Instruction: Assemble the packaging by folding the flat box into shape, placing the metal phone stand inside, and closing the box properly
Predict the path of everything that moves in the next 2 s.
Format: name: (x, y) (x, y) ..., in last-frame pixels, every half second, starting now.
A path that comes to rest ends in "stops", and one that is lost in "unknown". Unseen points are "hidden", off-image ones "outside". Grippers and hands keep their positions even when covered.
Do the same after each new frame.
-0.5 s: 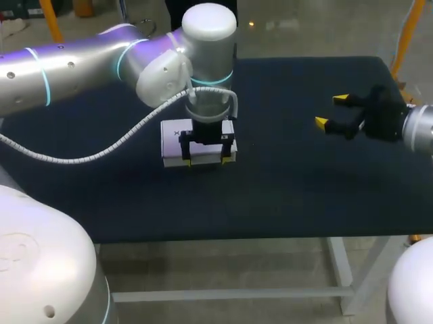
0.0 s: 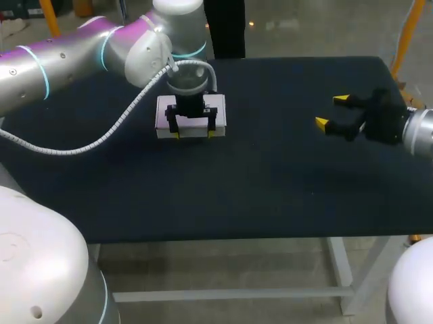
white cardboard box: (191, 116) (187, 98) (187, 90) stops
robot's left gripper: (193, 133) (188, 114) (187, 105) (187, 103) (176, 110)

